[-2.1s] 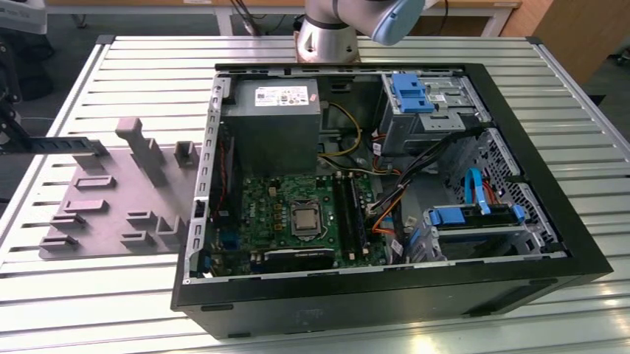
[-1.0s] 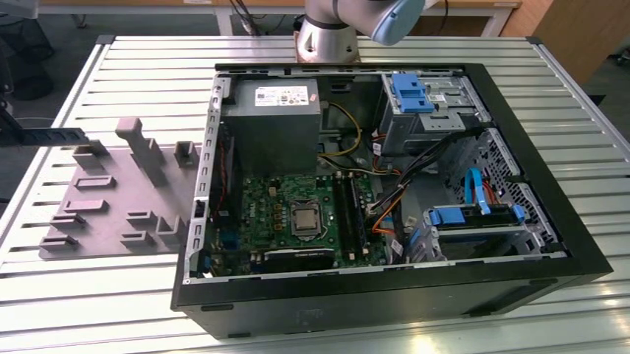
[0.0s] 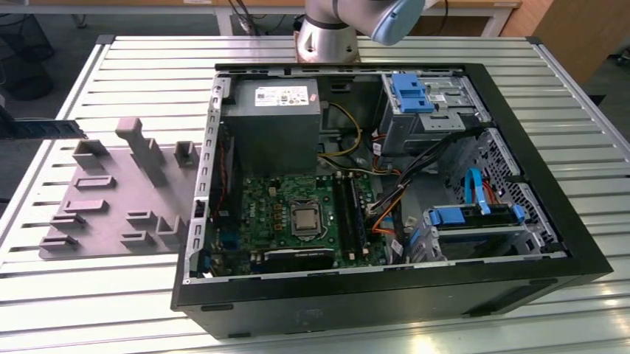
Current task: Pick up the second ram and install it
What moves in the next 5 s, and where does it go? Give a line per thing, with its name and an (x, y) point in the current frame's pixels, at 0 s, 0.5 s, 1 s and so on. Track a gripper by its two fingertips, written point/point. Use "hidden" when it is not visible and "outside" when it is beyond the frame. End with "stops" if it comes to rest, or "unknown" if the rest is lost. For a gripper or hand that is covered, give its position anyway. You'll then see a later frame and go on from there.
blue RAM stick: (9, 130) (9, 130) (12, 130) (16, 129) (19, 129) (22, 129) (25, 129) (28, 129) (31, 129) (35, 129) (38, 129)
gripper: (11, 136)/(9, 139) (11, 136)/(9, 139) (14, 136)/(12, 139) (17, 136)/(16, 138) (21, 135)/(19, 138) (23, 135)/(22, 138) (26, 135)/(25, 138) (30, 135)/(28, 138) (32, 135)/(31, 138) (36, 135)/(34, 138) (39, 135)/(37, 138)

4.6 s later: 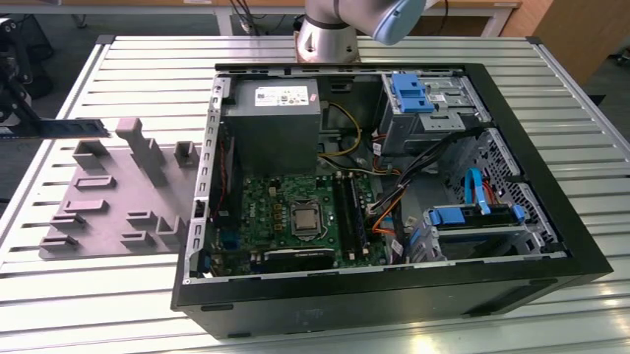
blue RAM stick: (35, 129) (39, 129) (42, 129) (45, 129) (48, 128) (52, 128) (56, 128) (60, 128) (65, 128) (70, 128) (75, 128)
gripper: (36, 135)/(35, 138) (40, 135)/(38, 138) (42, 135)/(41, 138) (46, 135)/(44, 138) (49, 134)/(47, 137) (52, 134)/(51, 137) (56, 134)/(54, 137) (59, 134)/(58, 137) (64, 134)/(63, 137) (69, 134)/(67, 137) (73, 134)/(72, 137)

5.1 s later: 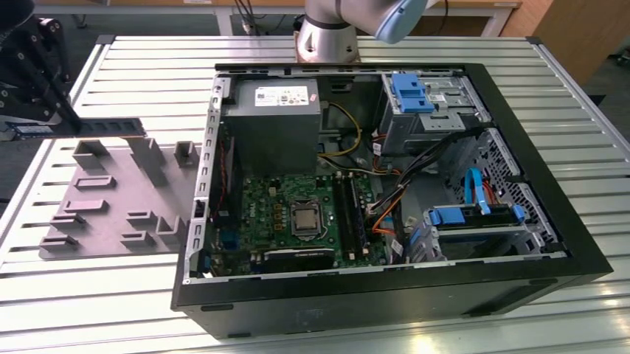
blue RAM stick: (76, 128) (81, 127) (86, 127) (90, 127) (94, 127) (99, 127) (104, 127) (109, 127) (114, 126) (118, 126) (121, 126)
gripper: (74, 134)/(73, 137) (78, 134)/(77, 136) (83, 133)/(82, 136) (88, 133)/(87, 136) (92, 133)/(91, 136) (97, 133)/(96, 136) (102, 133)/(101, 136) (107, 133)/(105, 135) (111, 132)/(110, 135) (115, 132)/(114, 135) (119, 132)/(118, 135)

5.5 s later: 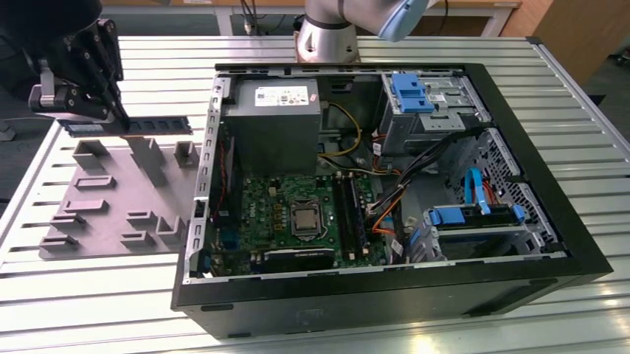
blue RAM stick: (125, 126) (128, 126) (131, 126) (135, 126) (138, 126) (140, 126) (143, 126) (146, 126) (148, 125) stops
gripper: (123, 132)/(122, 135) (126, 132)/(125, 135) (129, 132)/(128, 135) (132, 132)/(131, 135) (135, 132)/(134, 134) (138, 132)/(137, 134) (141, 131)/(140, 134) (143, 131)/(143, 134) (146, 131)/(145, 134) (149, 131)/(148, 134) (151, 131)/(150, 134)

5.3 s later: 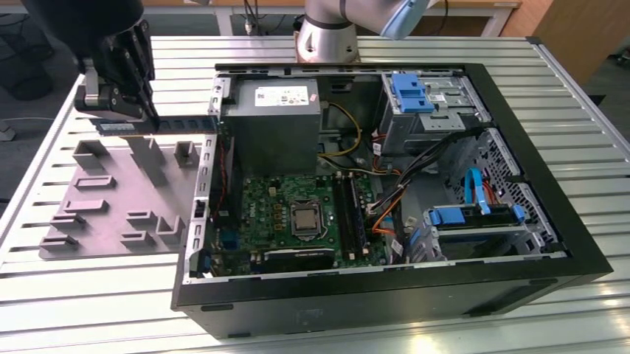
blue RAM stick: (155, 125) (155, 125) (156, 125) (162, 125) (168, 125) (173, 125) (175, 125) (177, 125) (180, 125) (184, 125) (192, 124)
gripper: (152, 131)/(151, 134) (152, 131)/(152, 134) (152, 131)/(152, 134) (158, 131)/(157, 134) (166, 131)/(165, 133) (170, 131)/(170, 133) (172, 131)/(171, 133) (172, 131)/(172, 133) (176, 131)/(176, 133) (180, 130)/(180, 133) (187, 130)/(186, 133)

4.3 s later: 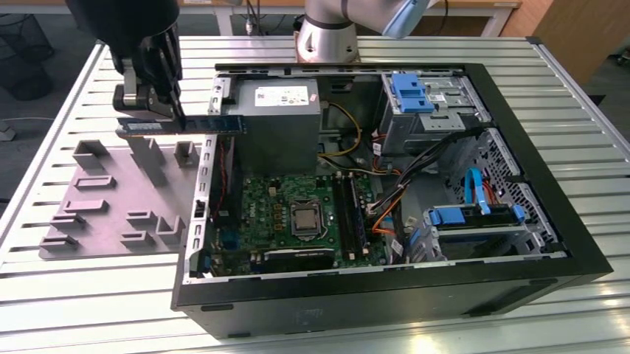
blue RAM stick: (181, 125) (189, 124) (197, 124) (207, 124) (218, 123) (230, 123) (242, 123) (252, 122) (262, 122) (274, 122) (285, 122)
gripper: (178, 131)/(178, 133) (184, 130)/(183, 133) (192, 130)/(192, 133) (203, 130)/(203, 132) (215, 129)/(214, 132) (226, 129)/(226, 132) (236, 129)/(236, 132) (247, 129)/(247, 131) (258, 128)/(258, 131) (269, 128)/(269, 131) (280, 128)/(280, 130)

